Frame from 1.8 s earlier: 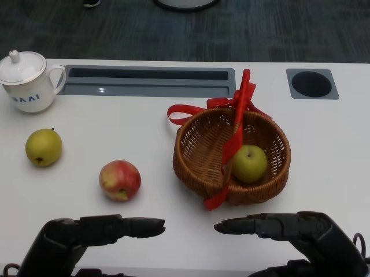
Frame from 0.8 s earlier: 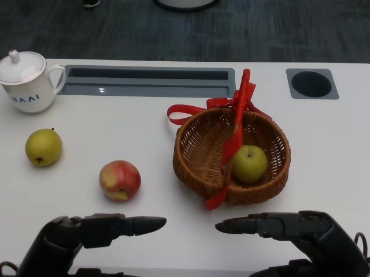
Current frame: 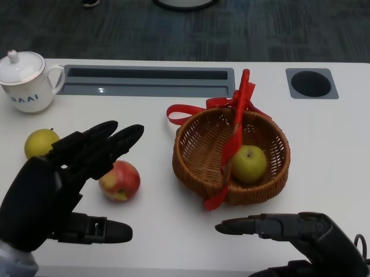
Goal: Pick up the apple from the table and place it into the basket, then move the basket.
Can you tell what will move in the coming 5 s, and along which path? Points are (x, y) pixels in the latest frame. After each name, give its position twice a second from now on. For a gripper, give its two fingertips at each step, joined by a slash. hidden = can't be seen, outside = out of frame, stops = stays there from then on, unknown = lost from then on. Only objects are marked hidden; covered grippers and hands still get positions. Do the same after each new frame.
red apple: (120, 181) (120, 181) (120, 181) (120, 181) (119, 179) (119, 176) (123, 175) (132, 162) (149, 137) (183, 126) (206, 124)
left gripper: (131, 233)/(143, 129) (137, 213)/(146, 123) (137, 204)/(143, 126) (132, 209)/(136, 138) (133, 204)/(137, 139) (130, 200)/(137, 142) (136, 198)/(145, 145) (151, 189)/(156, 127) (170, 167)/(177, 98) (201, 158)/(215, 88) (221, 156)/(238, 88)
right gripper: (244, 276)/(216, 228) (248, 276)/(218, 230) (250, 276)/(220, 231) (252, 276)/(221, 231) (254, 276)/(222, 234) (256, 276)/(223, 237) (256, 276)/(223, 237) (254, 276)/(223, 235) (253, 276)/(222, 237) (254, 276)/(222, 241) (255, 276)/(222, 244)

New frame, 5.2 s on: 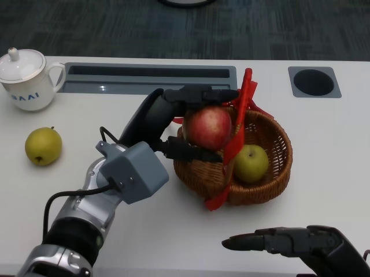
red apple: (208, 128) (210, 144) (203, 157) (204, 156) (204, 156) (204, 156) (204, 156) (204, 156) (204, 156) (204, 156) (206, 159)
green pear: (249, 164) (248, 166) (240, 176) stops
left gripper: (222, 159)/(238, 93) (221, 154)/(237, 66) (213, 154)/(224, 47) (193, 172)/(204, 63) (176, 202)/(187, 105) (160, 231)/(171, 146) (152, 246)/(164, 166) (151, 247)/(164, 167) (152, 248)/(165, 169) (153, 252)/(165, 173) (156, 254)/(168, 174)
right gripper: (256, 276)/(223, 244) (256, 276)/(223, 243) (256, 276)/(225, 242) (257, 276)/(232, 232) (270, 268)/(246, 222) (283, 261)/(260, 213) (294, 242)/(269, 194) (293, 210)/(262, 168) (289, 188)/(252, 151) (288, 185)/(250, 154) (288, 190)/(251, 163)

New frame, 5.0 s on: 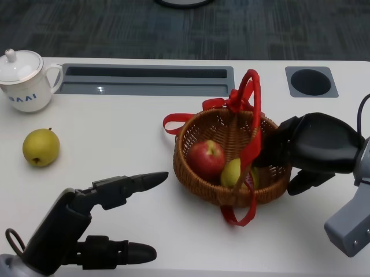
red apple: (206, 159) (202, 162) (196, 160) (202, 161) (203, 163) (203, 161) (210, 158) (213, 164) (210, 182) (222, 150) (246, 116)
wicker basket with red ribbon: (232, 155) (227, 155) (222, 158) (228, 159) (229, 159) (229, 158) (233, 159) (236, 168) (234, 186) (242, 157) (254, 123)
green pear: (239, 177) (235, 177) (231, 180) (235, 180) (236, 180) (236, 179) (237, 181) (240, 191) (239, 210) (242, 179) (253, 145)
left gripper: (156, 254)/(168, 174) (160, 257)/(170, 178) (161, 253)/(171, 175) (162, 249)/(170, 172) (163, 249)/(172, 173) (163, 247)/(172, 172) (162, 244)/(171, 170) (163, 241)/(172, 168) (166, 238)/(172, 166) (164, 235)/(170, 165) (161, 235)/(167, 166)
right gripper: (288, 190)/(251, 163) (283, 189)/(240, 165) (275, 197)/(232, 174) (282, 196)/(238, 172) (284, 195)/(238, 172) (285, 196)/(235, 171) (286, 201)/(244, 181) (293, 213)/(262, 204) (295, 222)/(268, 220) (292, 198)/(268, 189) (289, 167)/(268, 156)

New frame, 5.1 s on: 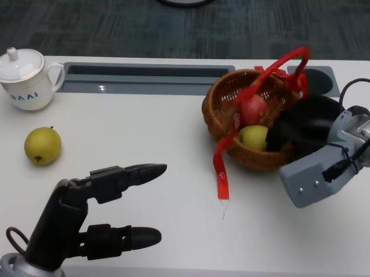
red apple: (251, 110) (287, 93) (295, 88) stops
wicker basket with red ribbon: (256, 117) (288, 99) (300, 94) stops
green pear: (255, 140) (275, 115) (284, 106) stops
left gripper: (161, 235)/(166, 167) (152, 246)/(156, 180) (146, 252)/(150, 186) (144, 253)/(147, 190) (145, 249)/(148, 187) (146, 244)/(150, 182) (146, 240)/(151, 179) (144, 235)/(149, 173) (141, 227)/(147, 166) (136, 228)/(144, 165) (136, 228)/(144, 164)
right gripper: (288, 162)/(268, 151) (306, 132)/(288, 119) (314, 120)/(297, 107) (317, 116)/(298, 96) (313, 118)/(283, 80) (302, 120)/(280, 63) (293, 144)/(278, 75) (279, 177)/(258, 108) (258, 206)/(232, 141) (236, 214)/(211, 151) (230, 217)/(204, 157)

